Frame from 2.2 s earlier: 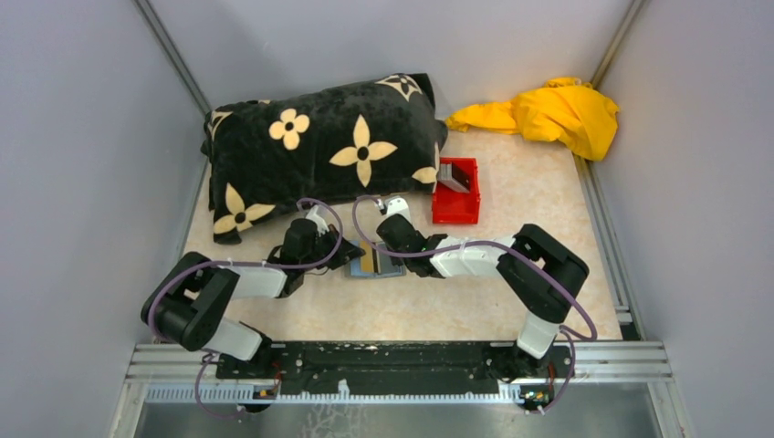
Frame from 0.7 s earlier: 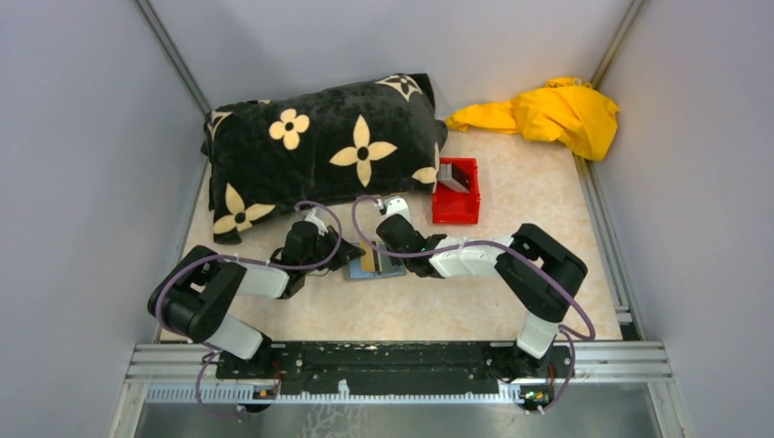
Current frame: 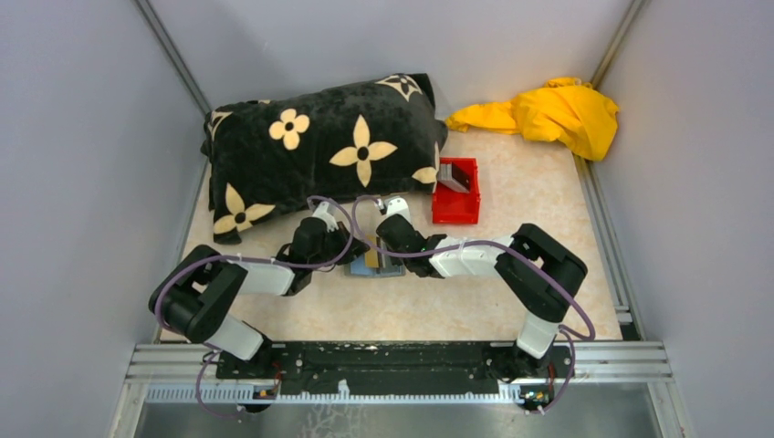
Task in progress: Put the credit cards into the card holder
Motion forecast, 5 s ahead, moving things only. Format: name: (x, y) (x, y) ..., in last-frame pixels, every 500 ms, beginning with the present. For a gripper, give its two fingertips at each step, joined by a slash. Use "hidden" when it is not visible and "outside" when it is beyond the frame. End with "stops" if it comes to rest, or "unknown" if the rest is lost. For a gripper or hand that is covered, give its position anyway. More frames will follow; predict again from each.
grey card holder: (376, 260) (375, 260) (375, 260) (375, 262) (375, 263) (376, 267) (378, 271) (380, 273) (383, 273) (388, 273) (389, 273)
gold credit card with black stripe: (375, 252) (376, 255) (374, 258) (375, 259) (376, 260) (378, 264) (379, 267) (380, 268) (385, 266) (392, 266) (395, 266)
robot's left gripper: (369, 247)/(369, 247) (370, 250)/(370, 250) (368, 254)/(368, 254) (368, 255)/(368, 255) (369, 257)/(369, 257) (373, 259)/(373, 259) (370, 266)/(370, 266) (373, 266)/(373, 266) (376, 266)/(376, 266) (388, 267)/(388, 267) (387, 267)/(387, 267)

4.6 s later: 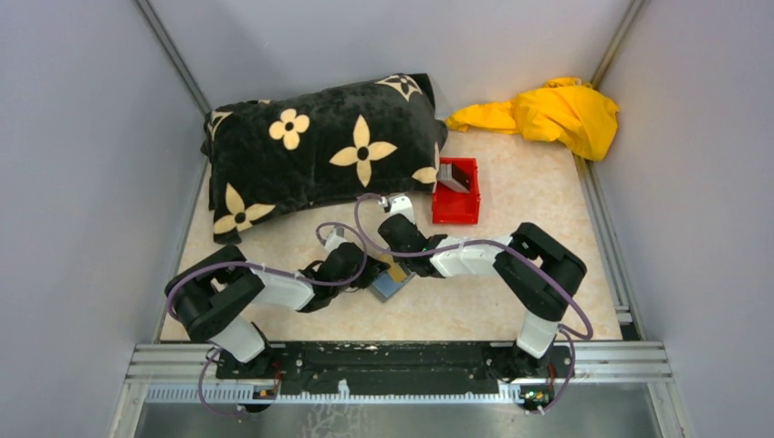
robot's left gripper: (388, 267)/(388, 267) (387, 267)/(387, 267) (388, 267)/(388, 267) (391, 266)/(391, 266) (395, 265)/(395, 265) (392, 268)/(400, 263) (383, 270)/(389, 266) (375, 273)/(383, 270) (372, 271)/(379, 269) (375, 275)/(375, 275) (377, 277)/(377, 277)
robot's right gripper: (400, 245)/(401, 245) (410, 244)/(411, 244) (415, 249)/(416, 249) (415, 252)/(417, 252) (419, 253)/(420, 253) (418, 253)/(419, 252) (411, 257)/(412, 257) (405, 259)/(406, 259) stops

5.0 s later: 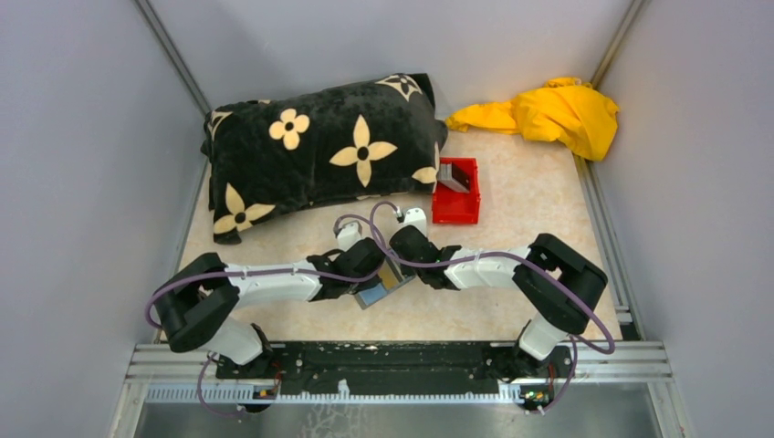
grey card holder: (381, 279) (383, 278) (387, 276) (382, 277) (377, 278) (376, 279) (377, 279) (380, 277) (387, 273) (394, 271) (399, 271)
robot's left gripper: (377, 277)/(377, 277) (382, 275)/(382, 275) (386, 272)/(386, 272) (366, 269)/(368, 268) (342, 285)/(354, 278) (341, 292)/(349, 286) (341, 295)/(341, 295) (353, 291)/(353, 291) (366, 273)/(366, 273) (380, 266)/(380, 266) (386, 266)/(386, 266)

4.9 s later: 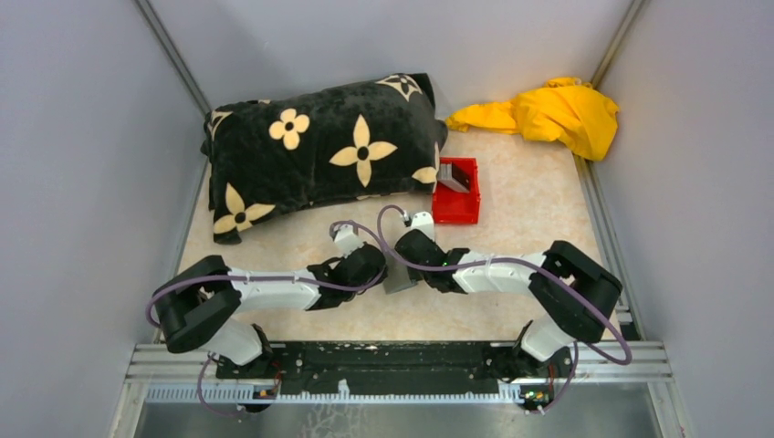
robot's right gripper: (413, 264)/(417, 263) (417, 258)/(424, 257) (424, 254)/(431, 253) (431, 252)/(440, 251) (429, 251)/(438, 250) (428, 250)/(435, 248) (429, 251)/(432, 250) stops

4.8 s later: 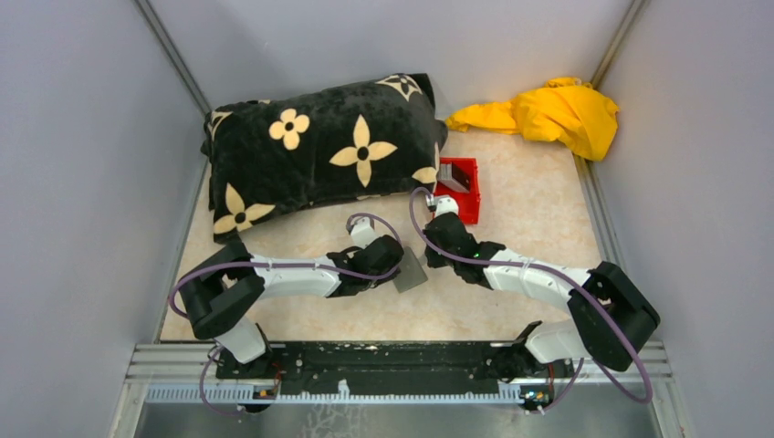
robot's right gripper: (427, 251)/(429, 250) (423, 252)/(424, 252) (412, 264)/(412, 263) stops

